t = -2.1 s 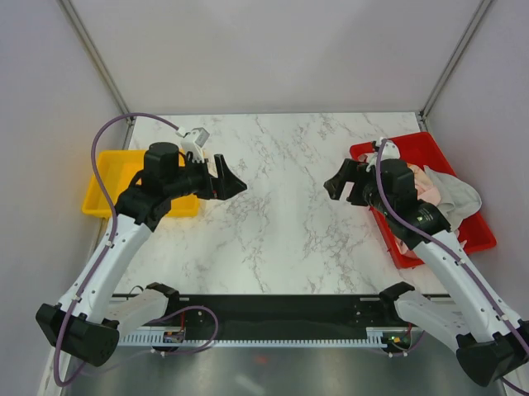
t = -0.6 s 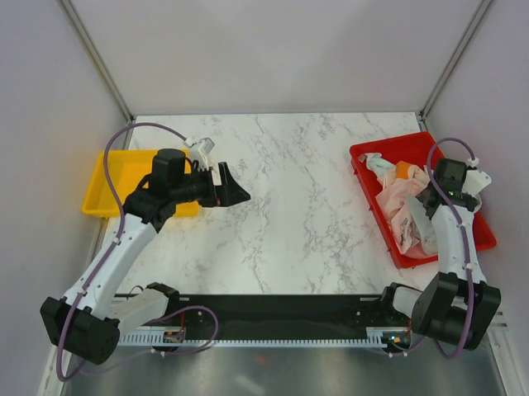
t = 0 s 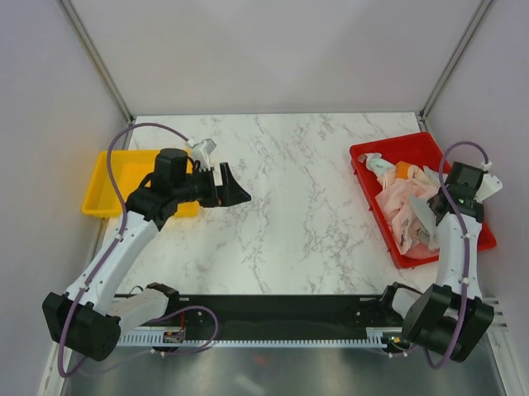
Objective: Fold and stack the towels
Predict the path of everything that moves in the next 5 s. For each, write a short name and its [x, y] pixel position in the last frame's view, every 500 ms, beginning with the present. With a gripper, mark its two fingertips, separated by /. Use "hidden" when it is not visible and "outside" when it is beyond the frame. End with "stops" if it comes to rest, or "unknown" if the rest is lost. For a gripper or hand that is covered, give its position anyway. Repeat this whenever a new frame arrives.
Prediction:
grey towel: [436, 217] [380, 222] [323, 228] [300, 248] [300, 248] [300, 248] [300, 248] [296, 248] [281, 244] stops
robot's left gripper: [230, 197]/[249, 196] [208, 180]/[230, 175] [202, 194]/[224, 186] [212, 193]/[233, 186] [289, 178]/[305, 182] [306, 187]/[321, 192] [314, 193]/[322, 196] [296, 199]/[296, 199] [266, 199]/[266, 199] stops
robot's right gripper: [440, 207]/[440, 207] [338, 158]/[338, 158] [282, 260]/[282, 260] [257, 285]/[269, 277] [335, 222]/[349, 229] [353, 226]/[365, 234] [354, 227]/[366, 234] [333, 229]/[347, 235] [322, 210]/[334, 213] [320, 205]/[332, 207] [318, 204]/[329, 206]

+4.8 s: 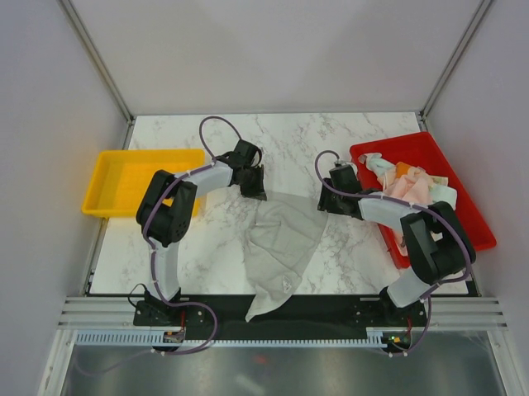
grey towel: [281, 244] [281, 244] [282, 237] [285, 215] [290, 201] [296, 202] [300, 203] [287, 193] [283, 171] [284, 184] [284, 195]
robot's left gripper: [265, 198]/[265, 198] [265, 198]/[265, 198] [264, 198]/[264, 198] [260, 186]/[260, 186] [263, 147]/[263, 147] [256, 167]/[256, 167] [264, 142]/[264, 142] [254, 129]/[254, 129] [256, 115]/[256, 115] [254, 143]/[254, 143] [262, 170]/[262, 170]
robot's right gripper: [319, 206]/[332, 208] [318, 204]/[324, 206] [319, 206]/[319, 206] [321, 187]/[321, 187] [334, 145]/[334, 145] [356, 161]/[356, 161] [342, 123]/[342, 123] [310, 124]/[310, 124] [307, 111]/[307, 111] [314, 133]/[314, 133] [318, 162]/[318, 162]

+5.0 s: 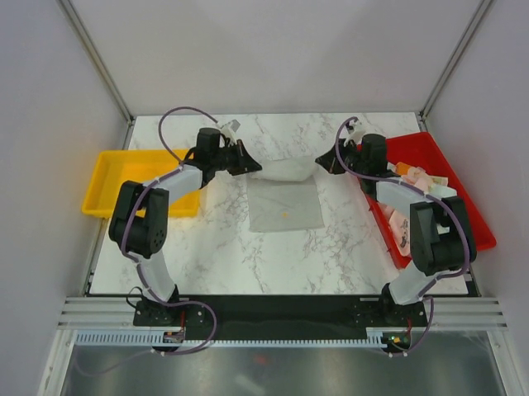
grey towel: [284, 195] [284, 197] [284, 200] [284, 202] [283, 202] [283, 202] [283, 202] [283, 202] [283, 202] [284, 205] [285, 209]
robot's left gripper: [261, 167]/[261, 167] [258, 181]/[258, 181] [257, 198]/[257, 198] [247, 202]/[259, 201] [246, 211]/[258, 208] [250, 227]/[259, 224] [253, 229]/[255, 229] [253, 229]/[254, 228] [254, 228]/[254, 228] [256, 229]/[256, 229] [255, 238]/[255, 238]
robot's right gripper: [317, 160]/[317, 160] [320, 177]/[320, 177] [317, 194]/[317, 194] [318, 200]/[318, 200] [328, 207]/[333, 207] [322, 218]/[328, 220] [322, 223]/[325, 223] [323, 222]/[323, 222] [323, 221]/[323, 221] [326, 219]/[326, 219] [328, 231]/[328, 231]

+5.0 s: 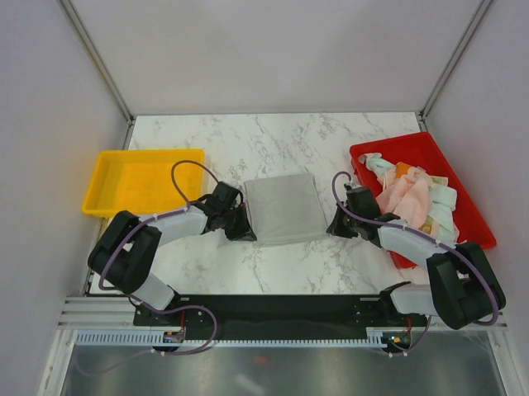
robot's left gripper: [255, 238]/[255, 238] [256, 226]/[256, 226] [254, 247]/[254, 247] [248, 243]/[259, 239] [255, 191]/[255, 191] [248, 188]/[248, 188] [245, 180]/[246, 179] [249, 170]/[252, 169] [249, 175]/[252, 175] [246, 176]/[256, 174] [241, 164]/[252, 164]
robot's right gripper: [328, 231]/[328, 231] [326, 213]/[326, 213] [328, 237]/[328, 237] [329, 237]/[336, 238] [311, 182]/[312, 182] [308, 181]/[309, 181] [308, 181]/[309, 181] [307, 174]/[309, 175] [312, 179]/[314, 180] [312, 177]/[317, 178] [309, 166]/[317, 166]

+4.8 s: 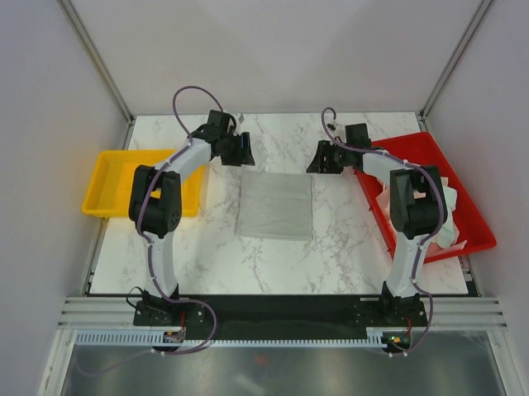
grey towel: [275, 206] [275, 206] [275, 206] [275, 206] [276, 204] [279, 200] [280, 205] [281, 212] [281, 219] [281, 222] [282, 225]
robot's left gripper: [241, 164]/[254, 164] [240, 171]/[250, 171] [242, 173]/[250, 174] [243, 173]/[249, 173] [248, 171]/[248, 171] [247, 167]/[247, 167] [250, 177]/[250, 177] [247, 196]/[247, 196] [247, 207]/[247, 207] [247, 216]/[247, 216] [246, 218]/[246, 218]
robot's right gripper: [308, 171]/[318, 171] [307, 174]/[314, 174] [308, 177]/[313, 177] [306, 177]/[311, 177] [309, 176]/[309, 176] [313, 167]/[313, 167] [314, 178]/[314, 178] [318, 196]/[318, 196] [314, 215]/[314, 215] [317, 230]/[317, 230] [318, 235]/[318, 235]

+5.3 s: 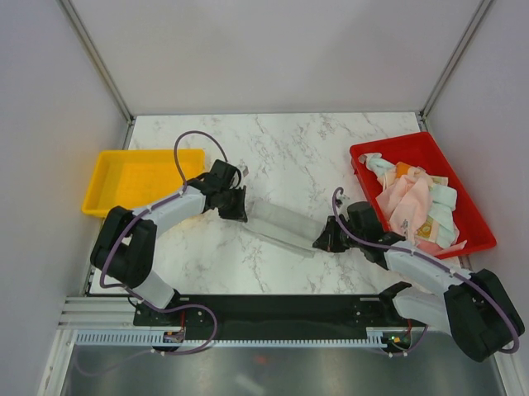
robot's left gripper: [246, 219]/[246, 219] [235, 213]/[247, 214] [249, 217]/[260, 216] [243, 228]/[255, 226] [251, 201]/[263, 198] [246, 209]/[257, 206] [240, 197]/[251, 194] [246, 233]/[253, 232] [240, 218]/[254, 214] [240, 230]/[253, 227] [248, 230]/[254, 229]
robot's right gripper: [314, 245]/[314, 245] [311, 244]/[315, 244] [306, 244]/[309, 244] [313, 238]/[317, 238] [301, 234]/[305, 234] [308, 248]/[312, 249] [304, 222]/[310, 222] [307, 253]/[311, 254] [307, 239]/[312, 240] [314, 234]/[316, 234] [313, 231]/[316, 232]

